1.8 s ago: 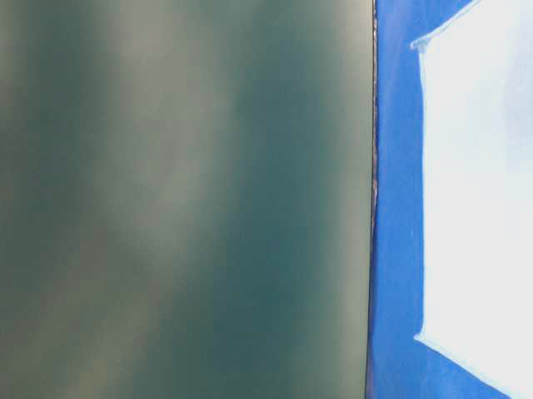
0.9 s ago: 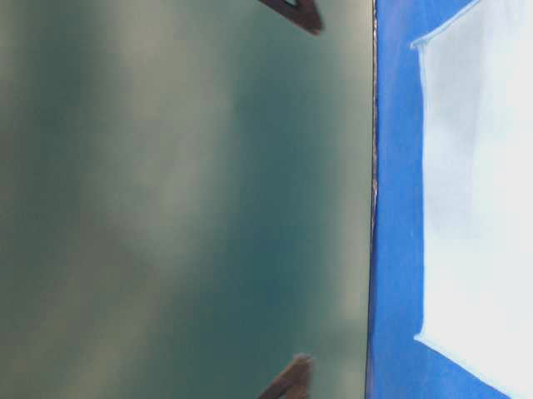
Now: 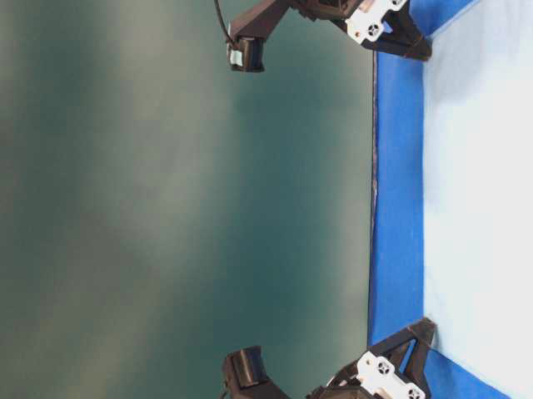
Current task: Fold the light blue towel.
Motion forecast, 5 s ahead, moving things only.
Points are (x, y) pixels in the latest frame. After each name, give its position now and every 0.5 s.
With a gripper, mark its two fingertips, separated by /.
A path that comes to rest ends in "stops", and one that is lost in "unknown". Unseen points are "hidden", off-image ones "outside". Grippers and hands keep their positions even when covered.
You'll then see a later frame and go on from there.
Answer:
light blue towel: (481, 193) (481, 194) (466, 193) (480, 193) (495, 194) (507, 198) (511, 198) stops
left gripper: (426, 319)/(434, 325) (427, 330)/(432, 335) (393, 334)/(398, 339) (432, 357)/(438, 363) (464, 375)/(470, 383) outside outside (499, 390)/(520, 397) (437, 354)/(482, 379) (461, 360)/(496, 377) (486, 369)/(506, 380)
right gripper: (426, 59)/(431, 52) (424, 62)/(428, 56) (389, 59)/(393, 53) (418, 33)/(423, 28) (442, 12)/(448, 7) outside outside outside (463, 8)/(491, 0) (487, 14)/(501, 4) (498, 20)/(504, 9)

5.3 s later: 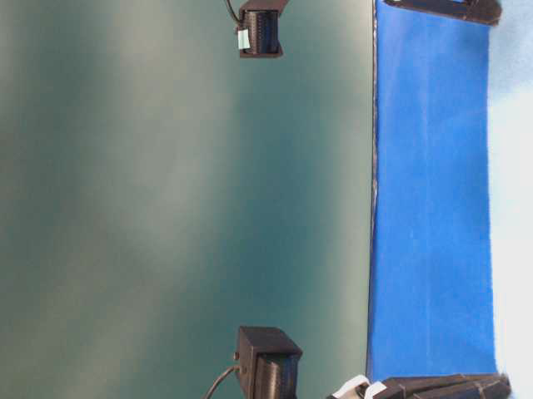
light blue towel: (512, 198) (489, 198) (400, 188) (376, 193) (361, 174) (383, 165) (408, 97) (446, 22) (463, 89) (466, 154) (468, 160)
left gripper: (504, 377)/(509, 386) (438, 357)/(443, 364) (286, 357)/(293, 365) (262, 365)/(268, 374) (249, 251)/(262, 269) (245, 159)/(260, 179) (269, 68)/(285, 89) outside (499, 44)/(508, 56) (531, 230)/(531, 241) (529, 209)/(531, 241)
right gripper: (496, 22)/(501, 13) (447, 4)/(452, 0) outside (272, 0)/(277, 0) (253, 85)/(258, 79) (247, 145)/(252, 138) (263, 145)/(268, 140) outside (310, 125)/(315, 119) (335, 192)/(340, 185) (335, 200)/(341, 194)

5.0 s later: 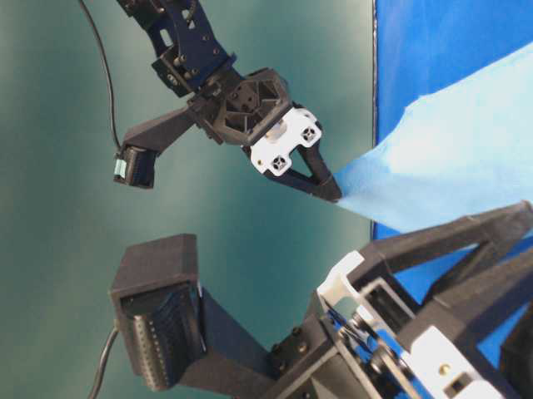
light blue towel: (468, 160) (471, 163) (475, 166) (476, 168) (476, 168) (476, 168) (476, 168) (475, 166) (465, 156) (465, 152) (469, 152)
left gripper: (530, 209)/(531, 241) (425, 259)/(437, 289) (315, 311)/(336, 340) (264, 342)/(283, 365) (297, 290)/(309, 300) (372, 240)/(380, 246) (414, 232)/(421, 238) (414, 236)/(419, 241) (378, 224)/(383, 229) (391, 229)/(397, 235) (420, 241)/(427, 248)
right gripper: (336, 200)/(341, 195) (304, 146)/(310, 141) (271, 90)/(277, 85) (258, 49)/(266, 44) (295, 85)/(302, 80) (382, 111)/(387, 106) (421, 121)/(426, 114) (423, 120)/(428, 114) (389, 115)/(394, 108) (391, 98)/(396, 91) (407, 78)/(413, 70)

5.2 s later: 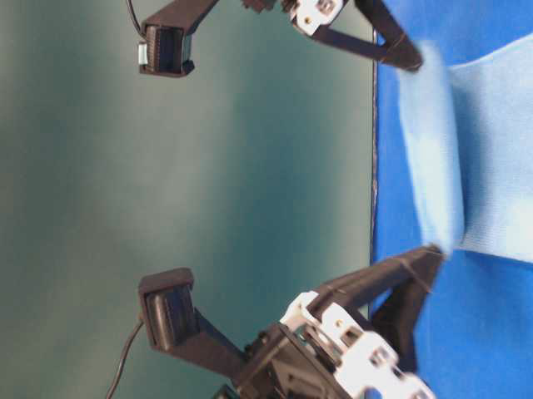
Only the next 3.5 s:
light blue towel: (471, 151) (496, 144) (496, 148) stops
left gripper: (434, 247)/(441, 254) (506, 260)/(514, 270) (523, 256)/(531, 267) (476, 266)/(500, 286) (315, 341)/(330, 353) outside outside outside
right gripper: (415, 69)/(421, 61) (490, 47)/(496, 37) (525, 51)/(531, 39) (523, 54)/(531, 33) outside outside outside outside

